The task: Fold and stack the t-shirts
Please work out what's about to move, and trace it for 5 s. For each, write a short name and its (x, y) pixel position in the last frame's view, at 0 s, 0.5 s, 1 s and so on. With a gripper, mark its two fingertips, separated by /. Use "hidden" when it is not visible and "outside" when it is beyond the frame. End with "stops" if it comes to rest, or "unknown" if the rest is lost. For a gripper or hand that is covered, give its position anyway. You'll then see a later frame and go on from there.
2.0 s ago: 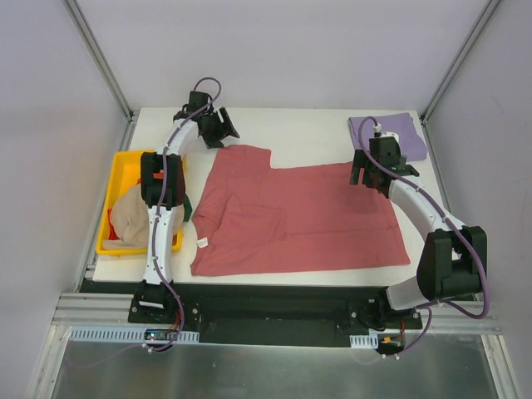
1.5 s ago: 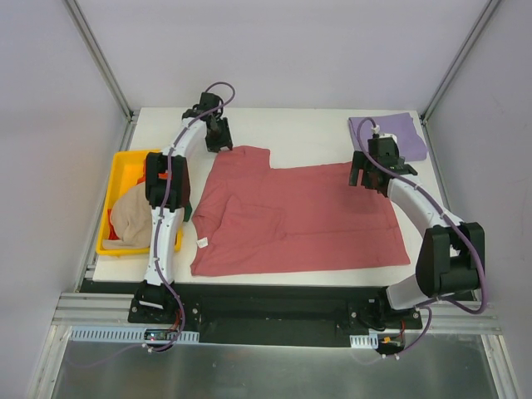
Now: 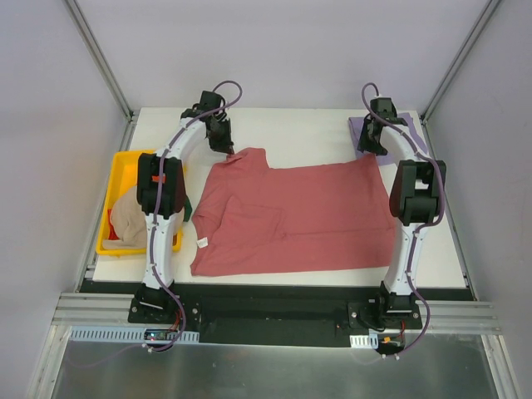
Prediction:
red t-shirt: (295, 217) (295, 218) (296, 218) (297, 223) (298, 230) (299, 233) stops
robot's left gripper: (233, 152)/(234, 152) (234, 149)/(234, 149) (239, 161)/(239, 161) (232, 187)/(232, 187) (215, 200)/(215, 199) (210, 212)/(210, 212) (204, 234)/(214, 232) (212, 221)/(238, 214) (240, 225)/(264, 222) (249, 233)/(273, 232) (249, 228)/(273, 230)
robot's right gripper: (365, 151)/(377, 154) (370, 155)/(371, 155) (373, 162)/(373, 162) (377, 177)/(377, 177) (388, 183)/(388, 183) (396, 191)/(397, 191) (390, 210)/(404, 215) (383, 212)/(410, 225) (376, 220)/(404, 232) stops

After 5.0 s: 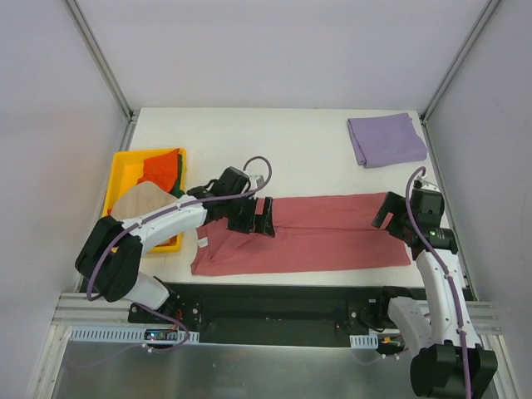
red t-shirt: (300, 234) (300, 234) (300, 234) (300, 234) (300, 234) (300, 231) (299, 223) (287, 213) (281, 207) (280, 202) (279, 197)
robot's left gripper: (250, 231)/(274, 233) (240, 220)/(264, 220) (247, 223)/(270, 224) (262, 241)/(283, 244) (266, 257)/(287, 265) (246, 225)/(270, 221) (249, 199)/(271, 188) (285, 137)/(299, 124) (292, 128)/(310, 120) (268, 198)/(291, 194) (268, 189)/(290, 183)
robot's right gripper: (376, 220)/(404, 232) (369, 222)/(396, 233) (368, 222)/(395, 233) (368, 221)/(395, 233) (368, 222)/(394, 233) (349, 217)/(373, 226) (338, 213)/(361, 222) (288, 267)/(310, 263) (292, 256)/(316, 252) (290, 259)/(314, 256) (280, 255)/(303, 253)

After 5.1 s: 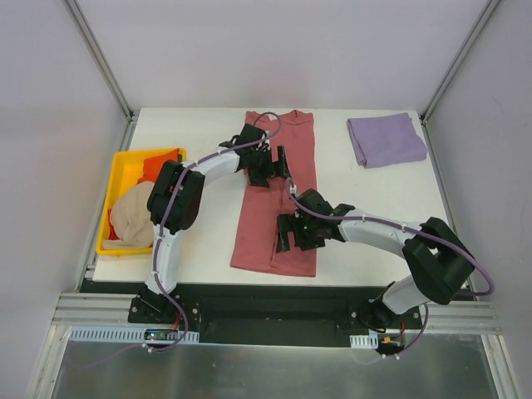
red t-shirt: (278, 195) (278, 195) (278, 195) (278, 195) (278, 195) (276, 195) (275, 195) (275, 188) (275, 181) (276, 175) (276, 175)
robot's left gripper: (269, 185)/(291, 179) (253, 201)/(277, 198) (222, 265)/(245, 261) (234, 271)/(239, 270) (240, 269)/(241, 269) (238, 276)/(238, 276) (244, 271)/(245, 271) (242, 206)/(242, 206) (244, 176)/(244, 176) (245, 175)/(246, 174) (236, 175)/(253, 171)
robot's right gripper: (278, 251)/(302, 248) (284, 237)/(306, 231) (293, 264)/(316, 267) (297, 266)/(319, 271) (305, 271)/(315, 273) (306, 273)/(306, 273) (302, 270)/(302, 270) (304, 209)/(304, 209) (309, 183)/(309, 183) (307, 177)/(307, 177) (299, 174)/(314, 179)

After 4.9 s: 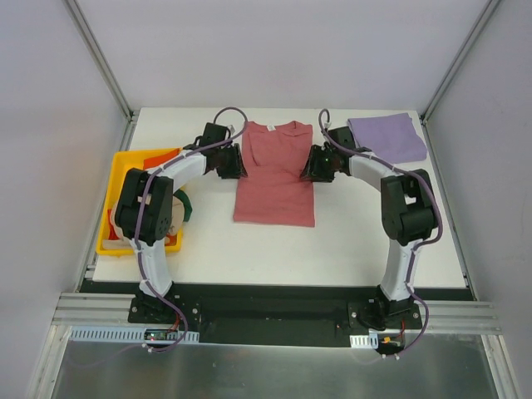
red t-shirt: (276, 175) (276, 175) (276, 175) (276, 175) (276, 175) (274, 183) (271, 199) (265, 230) (265, 231) (267, 228) (267, 226)
robot's left gripper: (241, 176)/(247, 174) (226, 186)/(249, 179) (223, 220)/(242, 211) (235, 222)/(239, 220) (238, 221)/(239, 221) (238, 221)/(239, 221) (225, 221)/(225, 221) (217, 223)/(217, 223) (218, 208)/(218, 208) (226, 193)/(227, 193) (232, 191)/(232, 191)
robot's right gripper: (302, 177)/(311, 179) (310, 179)/(332, 185) (316, 218)/(337, 228) (308, 217)/(327, 228) (302, 218)/(314, 226) (310, 223)/(310, 223) (304, 243)/(304, 243) (308, 256)/(308, 256) (310, 231)/(310, 231) (313, 214)/(313, 214) (311, 207)/(311, 207)

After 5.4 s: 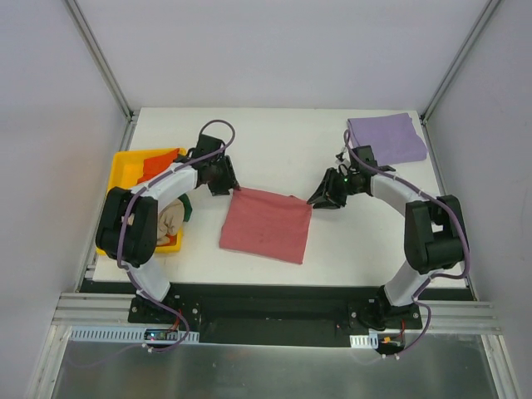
red t-shirt: (267, 224) (267, 224) (267, 224) (267, 224) (267, 224) (264, 220) (300, 184) (336, 147) (368, 113) (370, 118) (376, 120)
robot's left gripper: (229, 191)/(239, 188) (216, 196)/(240, 186) (198, 223)/(222, 214) (198, 230)/(222, 219) (199, 232)/(223, 221) (198, 232)/(222, 221) (191, 229)/(216, 217) (182, 227)/(208, 214) (180, 223)/(206, 209) stops
robot's right gripper: (309, 202)/(314, 206) (316, 191)/(337, 200) (316, 211)/(338, 221) (296, 225)/(322, 232) (288, 227)/(309, 230) (291, 222)/(293, 222) (323, 170)/(323, 169) (355, 125)/(356, 124) (373, 100)/(374, 100) (379, 103)/(380, 102) (387, 106)/(388, 105)

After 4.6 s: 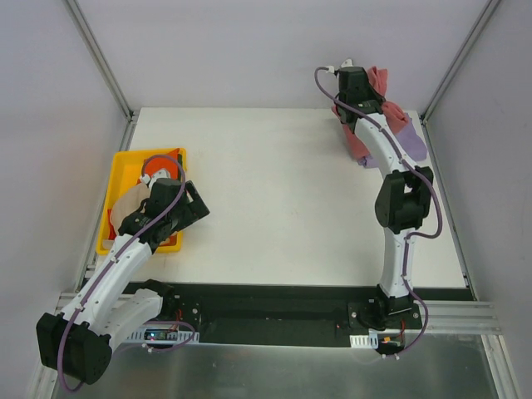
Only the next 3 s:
red t-shirt: (371, 119) (378, 120) (386, 124) (389, 132) (392, 136) stops
robot's left gripper: (180, 222)/(206, 208) (180, 221)/(207, 207) (182, 219)/(208, 205) (183, 214)/(210, 201) (183, 209)/(210, 196) (180, 211)/(206, 198) (182, 221)/(208, 208)
robot's right gripper: (383, 100)/(384, 100) (389, 109)/(390, 109) (401, 110)/(402, 109) (401, 121)/(404, 120) (402, 118)/(431, 113) (392, 160)/(424, 168) (379, 212)/(406, 223)

